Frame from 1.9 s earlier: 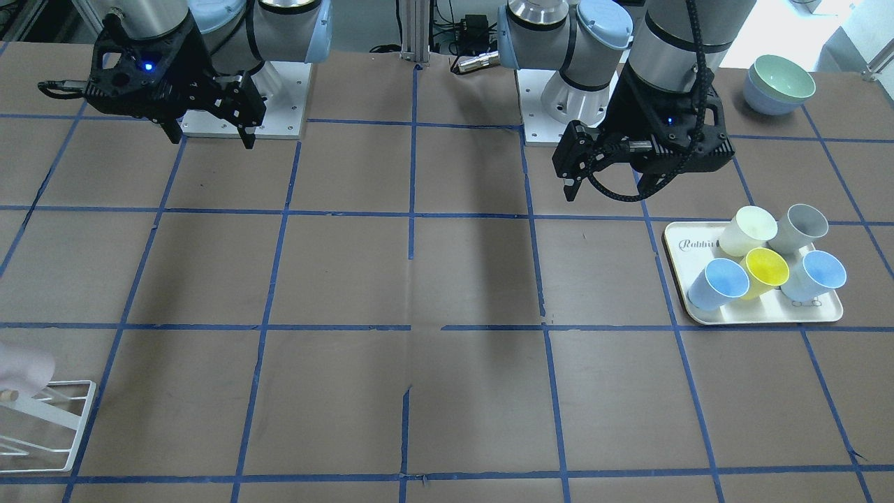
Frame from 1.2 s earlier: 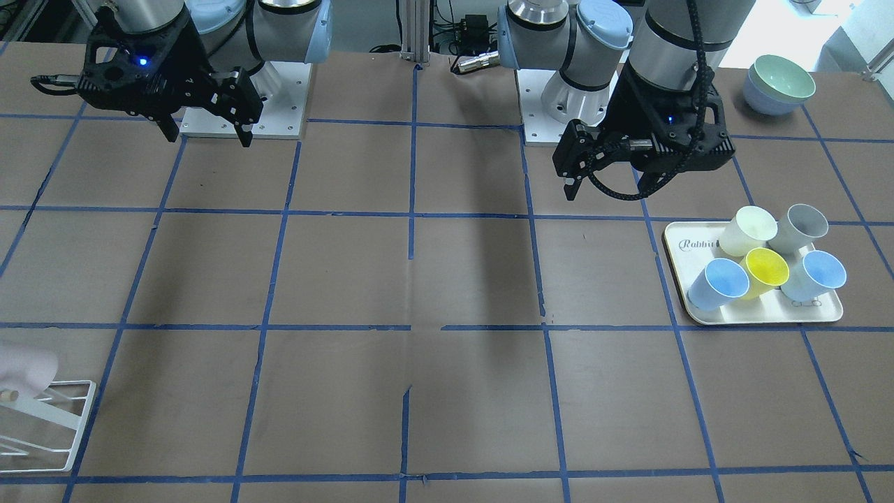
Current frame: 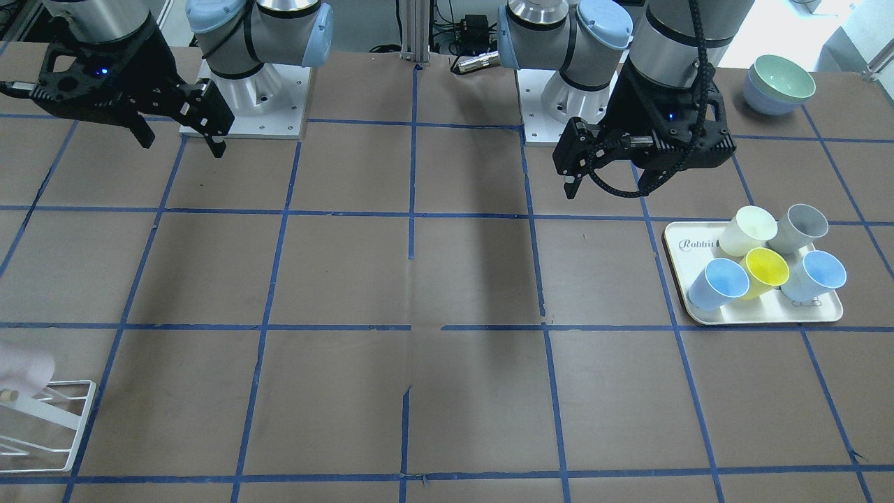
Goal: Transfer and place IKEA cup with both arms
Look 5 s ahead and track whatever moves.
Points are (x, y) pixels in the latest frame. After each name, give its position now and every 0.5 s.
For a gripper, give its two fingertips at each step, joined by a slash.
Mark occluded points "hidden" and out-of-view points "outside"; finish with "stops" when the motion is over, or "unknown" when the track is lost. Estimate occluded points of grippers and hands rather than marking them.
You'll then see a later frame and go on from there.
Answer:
robot's right gripper: (218, 155)/(154, 146) (148, 177)/(79, 172) (70, 208)/outside (30, 259)/outside (18, 305)/outside (17, 327)/outside (22, 337)/outside (28, 342)/outside (32, 347)/outside (28, 351)/outside (23, 351)/outside

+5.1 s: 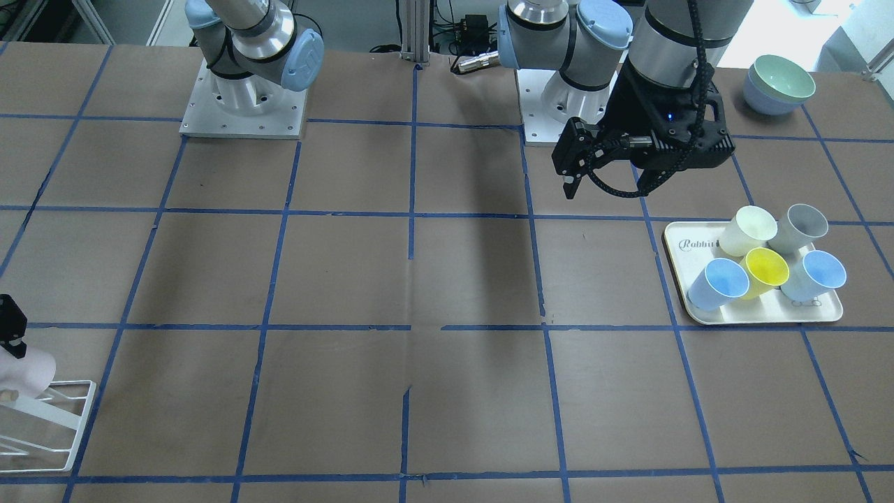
pale pink cup: (21, 369) (10, 356) (3, 348) hidden hidden hidden (355, 193) (399, 153) (406, 130) (408, 126) (422, 121)
robot's left gripper: (638, 192)/(571, 195) (639, 192)/(572, 195) (639, 192)/(572, 195) (639, 192)/(571, 195) (629, 195)/(564, 190) (628, 201)/(571, 183) (598, 208)/(554, 179) (541, 194)/(518, 149) (513, 153)/(503, 84) (477, 123)/(468, 48) (473, 124)/(464, 48)
robot's right gripper: (21, 351)/outside (5, 340)/outside outside outside (104, 256)/(46, 264) (273, 228)/(225, 233) (376, 164)/(337, 180) (398, 121)/(373, 145) (379, 119)/(375, 142) (382, 116)/(387, 137) (398, 118)/(402, 136)

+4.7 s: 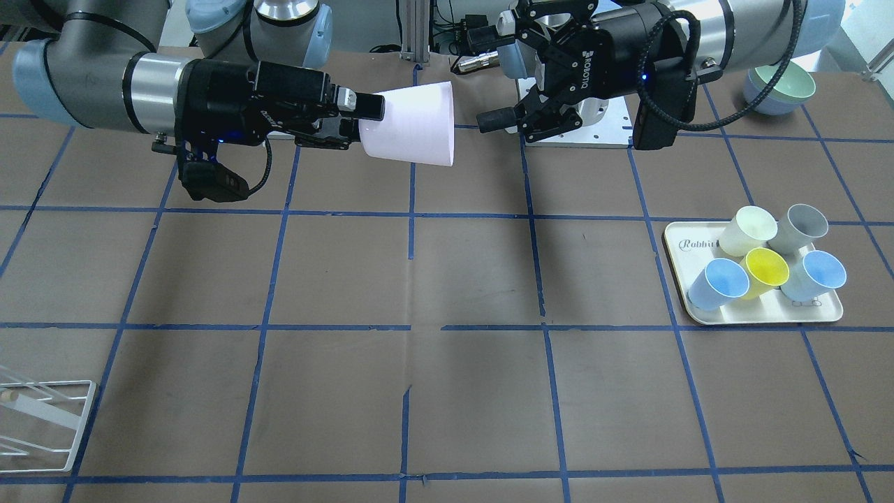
pale pink cup: (409, 124) (429, 120) (449, 115) (458, 114) (458, 116) (460, 119) (491, 154) (571, 190) (635, 195) (696, 194) (716, 207)
robot's left gripper: (474, 121)/(465, 46) (473, 124)/(464, 49) (465, 115)/(457, 58) (455, 98)/(451, 80) (453, 91)/(452, 85) (454, 89)/(453, 86) (479, 127)/(478, 125) (548, 180)/(546, 179) (640, 184)/(639, 184) (701, 188)/(699, 189) (705, 213)/(703, 213)
robot's right gripper: (387, 116)/(392, 136) (413, 112)/(414, 131) (434, 105)/(432, 122) (434, 105)/(432, 122) (430, 107)/(428, 123) (361, 141)/(371, 155) (311, 177)/(300, 182) (266, 155)/(227, 152) (242, 148)/(182, 134) (250, 165)/(188, 149) (252, 173)/(190, 161)

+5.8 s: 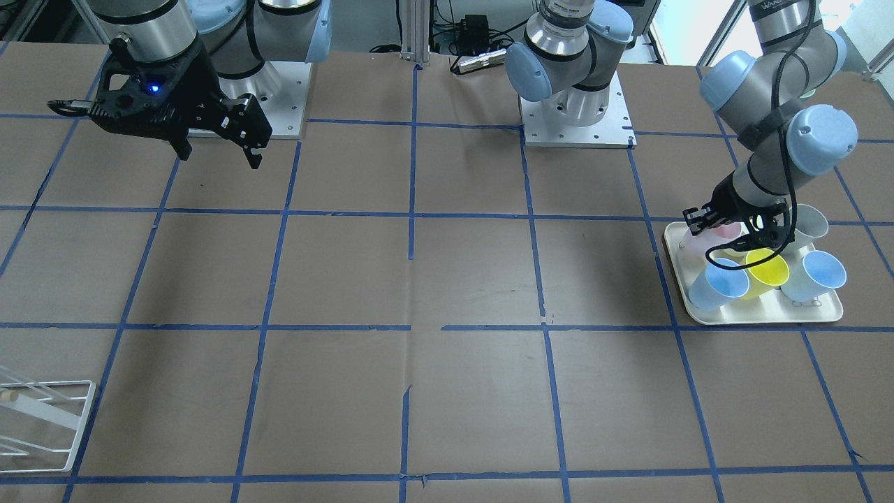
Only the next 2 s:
robot's left gripper: (699, 230)/(694, 231) (726, 216)/(685, 223) (741, 183)/(688, 190) (684, 171)/(623, 182) (620, 177)/(554, 177)

